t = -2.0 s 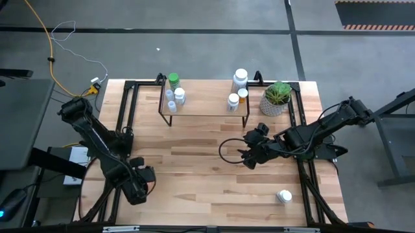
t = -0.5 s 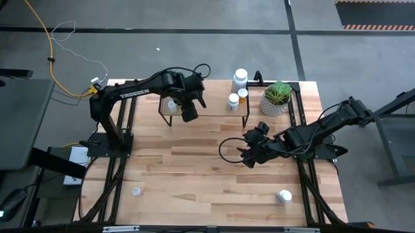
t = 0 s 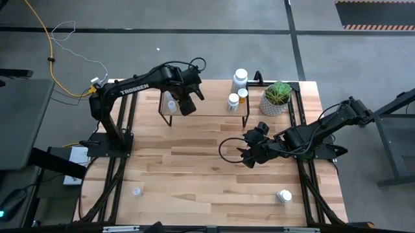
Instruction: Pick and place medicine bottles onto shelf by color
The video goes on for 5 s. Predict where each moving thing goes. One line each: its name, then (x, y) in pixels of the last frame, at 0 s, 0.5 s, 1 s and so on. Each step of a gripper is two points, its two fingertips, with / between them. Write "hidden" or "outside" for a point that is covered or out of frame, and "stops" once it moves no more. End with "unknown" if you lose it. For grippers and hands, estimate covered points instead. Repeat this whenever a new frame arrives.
white medicine bottle: (283, 197) (283, 197) (283, 197) (283, 197) (283, 197) (283, 197) (283, 197) (283, 197) (283, 197) (282, 196) (239, 160)
robot's left gripper: (185, 97)/(187, 102) (185, 98)/(187, 102) (186, 95)/(190, 103) (191, 88)/(196, 97) (183, 103)/(186, 114) (170, 126)/(169, 139) stops
robot's right gripper: (237, 148)/(243, 136) (237, 148)/(243, 136) (237, 148)/(242, 136) (237, 148)/(242, 136) (236, 148)/(242, 136) (235, 148)/(241, 136) (247, 172)/(252, 161) (280, 195)/(290, 188) (281, 201)/(291, 193) (283, 198)/(288, 194) (242, 173)/(244, 166)

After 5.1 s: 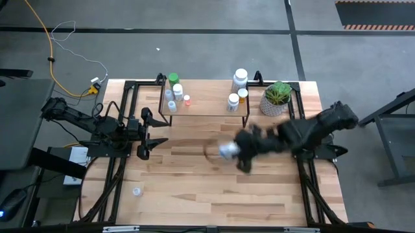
white medicine bottle: (229, 151) (212, 105) (214, 103) stops
robot's left gripper: (169, 125)/(168, 138) (169, 125)/(168, 138) (169, 125)/(168, 138) (169, 124)/(169, 137) (170, 127)/(170, 140) (169, 129)/(167, 142) (172, 136)/(171, 149) (150, 180)/(148, 193) (139, 187)/(138, 198) (138, 187)/(137, 196) (150, 179)/(149, 186)
robot's right gripper: (234, 155)/(236, 148) (216, 109)/(219, 103) (216, 109)/(221, 101) (218, 106)/(222, 97) (221, 130)/(223, 119) (244, 149)/(248, 138) (236, 161)/(237, 150) stops

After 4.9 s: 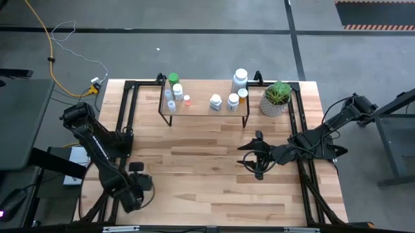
robot's left gripper: (143, 185)/(143, 190) (179, 132)/(179, 138) (193, 105)/(194, 111) (197, 99)/(197, 105) (196, 93)/(198, 104) (197, 94)/(200, 107) (171, 116)/(171, 129) (160, 128)/(159, 129) (161, 131)/(161, 131) stops
robot's right gripper: (237, 161)/(237, 150) (237, 161)/(238, 149) (237, 161)/(238, 149) (237, 161)/(238, 149) (237, 161)/(238, 149) (237, 161)/(238, 149) (237, 160)/(237, 149) (236, 157)/(237, 146) (247, 147)/(247, 146) (258, 132)/(258, 132) (262, 138)/(262, 138)

